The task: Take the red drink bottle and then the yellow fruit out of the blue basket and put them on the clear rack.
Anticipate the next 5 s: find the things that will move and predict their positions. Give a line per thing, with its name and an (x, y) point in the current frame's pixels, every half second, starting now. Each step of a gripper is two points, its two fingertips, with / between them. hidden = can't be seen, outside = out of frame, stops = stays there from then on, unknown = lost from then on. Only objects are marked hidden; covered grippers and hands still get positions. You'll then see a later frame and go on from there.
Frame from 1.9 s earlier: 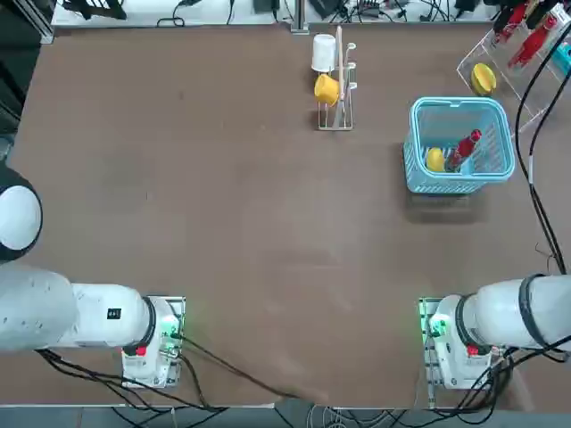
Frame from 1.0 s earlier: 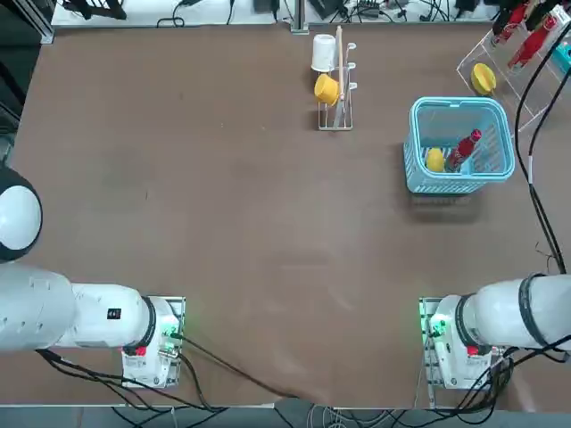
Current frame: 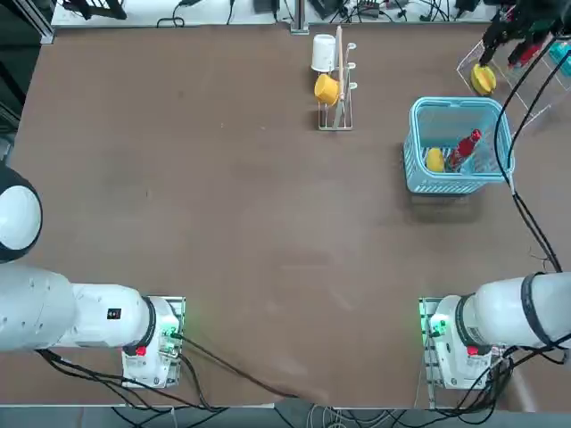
red drink bottle: (463, 151) (463, 151) (463, 151) (463, 151) (463, 151) (463, 151) (463, 151) (468, 144) (495, 105) (522, 79) (546, 78)
right gripper: (483, 63)/(511, 62) (474, 93)/(501, 91) (468, 114)/(493, 111) (465, 126)/(488, 124) (463, 137)/(484, 135) (464, 140)/(483, 138) (465, 142)/(480, 140) (471, 135)/(483, 133) (500, 92)/(511, 91) (533, 62)/(543, 62) (560, 62)/(569, 62)

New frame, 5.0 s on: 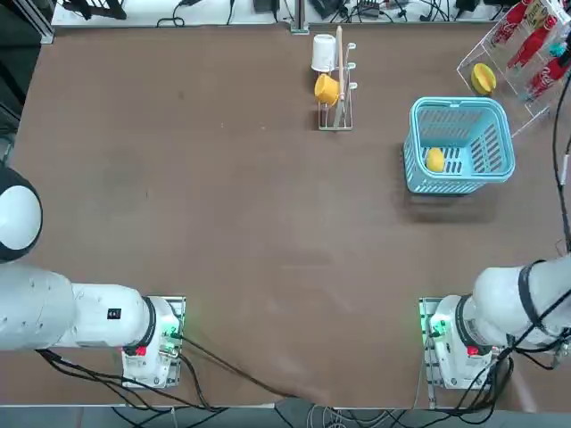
right gripper: (560, 62)/(569, 62) (569, 53)/(569, 55) outside outside (567, 68)/(569, 64) outside outside (538, 41)/(558, 43) (498, 71)/(525, 68) (472, 107)/(497, 103) (453, 128)/(477, 126)

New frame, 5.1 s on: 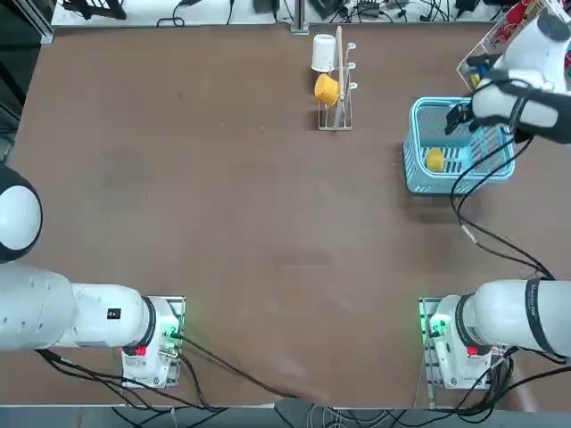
yellow lemon: (435, 160) (435, 160) (435, 160) (435, 160) (435, 160) (435, 160) (435, 160) (435, 161) (435, 161) (440, 150) (454, 127)
right gripper: (448, 133)/(472, 130) (442, 143)/(460, 144) (427, 148)/(449, 153) (425, 154)/(447, 160) (424, 159)/(447, 163) (424, 160)/(447, 164) (425, 162)/(447, 167) (426, 162)/(446, 166) (426, 162)/(444, 166) (430, 151)/(450, 153) (443, 128)/(466, 128)

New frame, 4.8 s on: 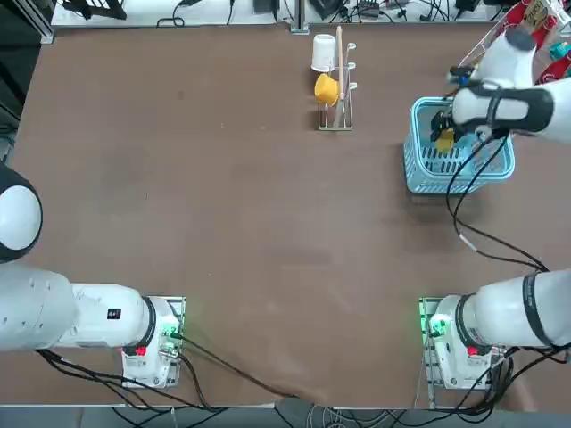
yellow lemon: (444, 139) (464, 115) (500, 86) (518, 70) (520, 74) (521, 83) (519, 92) (514, 100) (513, 103) stops
right gripper: (434, 139)/(455, 141) (451, 116)/(476, 115) (486, 90)/(513, 84) (503, 78)/(530, 67) (505, 84)/(530, 70) (507, 93)/(530, 78) (506, 101)/(528, 86) (504, 107)/(523, 94) (503, 109)/(522, 97) stops

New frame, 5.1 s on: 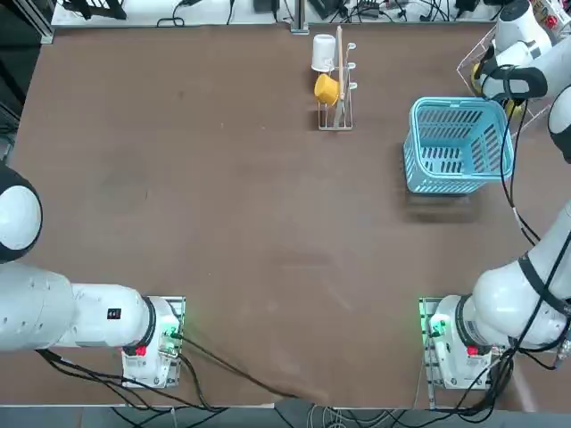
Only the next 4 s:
right gripper: (502, 111)/(521, 100) (500, 111)/(522, 97) (508, 94)/(528, 75) (512, 62)/(537, 48) (520, 42)/(546, 32) (530, 26)/(556, 19) (541, 10)/(566, 5) (506, 26)/(538, 23) (496, 29)/(529, 27)

